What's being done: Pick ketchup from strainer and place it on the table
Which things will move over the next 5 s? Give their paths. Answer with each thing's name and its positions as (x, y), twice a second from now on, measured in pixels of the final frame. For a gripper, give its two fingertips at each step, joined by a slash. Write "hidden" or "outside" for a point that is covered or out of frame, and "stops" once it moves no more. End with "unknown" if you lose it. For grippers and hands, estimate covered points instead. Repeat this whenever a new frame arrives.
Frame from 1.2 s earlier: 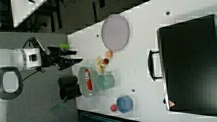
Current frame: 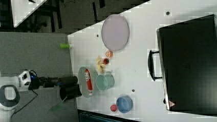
red ketchup bottle: (88, 81) (88, 81) (88, 81) (88, 81) (88, 81) (88, 81) (82, 80) (70, 74) (88, 64) (105, 64) (121, 66)
black robot gripper: (66, 83)/(63, 81) (68, 86)/(65, 84) (73, 88)/(70, 86) (87, 84)/(82, 84) (91, 82)/(87, 82) (91, 81)/(87, 81) (86, 80)/(81, 79) (74, 75)/(69, 74) (92, 68)/(87, 63) (107, 71)/(101, 64) (119, 76)/(113, 67)

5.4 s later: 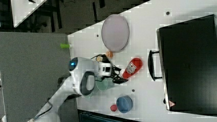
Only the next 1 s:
black robot gripper: (129, 80)/(121, 70) (104, 75)/(96, 64) (79, 70)/(71, 58)

